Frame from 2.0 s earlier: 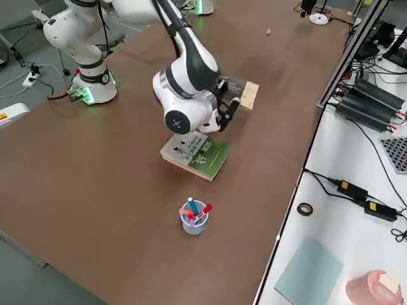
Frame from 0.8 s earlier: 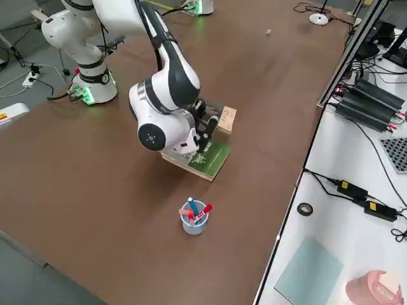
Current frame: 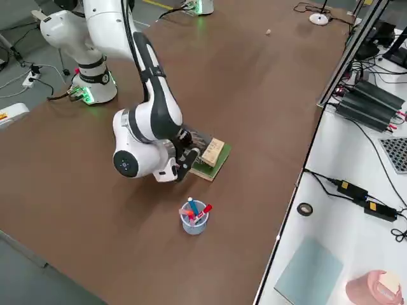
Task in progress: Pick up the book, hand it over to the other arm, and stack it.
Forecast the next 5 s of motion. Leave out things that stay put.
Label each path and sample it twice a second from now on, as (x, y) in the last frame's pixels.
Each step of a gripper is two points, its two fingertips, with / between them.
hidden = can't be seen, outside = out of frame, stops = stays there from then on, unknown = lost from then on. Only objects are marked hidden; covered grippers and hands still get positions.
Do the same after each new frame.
robot's right gripper: (189, 145)/(191, 141) (191, 146)/(194, 143) (193, 145)/(195, 142) (193, 144)/(196, 141) (190, 145)/(193, 141) (191, 144)/(193, 140) (191, 145)/(193, 141) (190, 146)/(193, 143) (190, 149)/(192, 145) (189, 152)/(192, 146) (185, 157)/(195, 143)

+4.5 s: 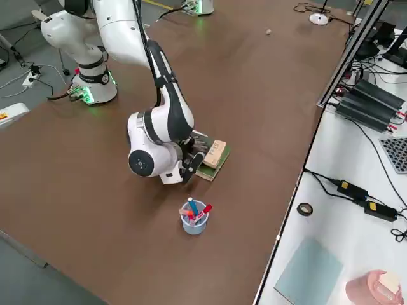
robot's right gripper: (189, 152)/(192, 146) (185, 157)/(195, 143) (184, 159)/(194, 143) (178, 163)/(189, 147) (176, 164)/(188, 149) (186, 155)/(198, 139) (199, 143)/(209, 126) (213, 135)/(221, 120) (222, 115)/(228, 101) (219, 89)/(227, 73) (218, 69)/(230, 54)

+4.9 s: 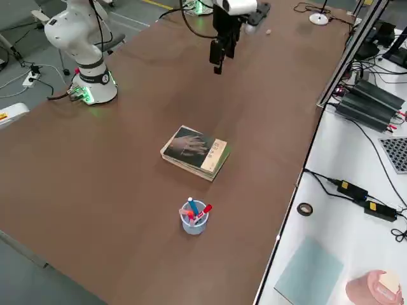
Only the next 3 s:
robot's right gripper: (218, 72)/(230, 57) (216, 66)/(229, 51) (215, 67)/(228, 53) (216, 65)/(228, 51) (216, 63)/(227, 49) (214, 61)/(225, 48) (209, 57)/(221, 44)

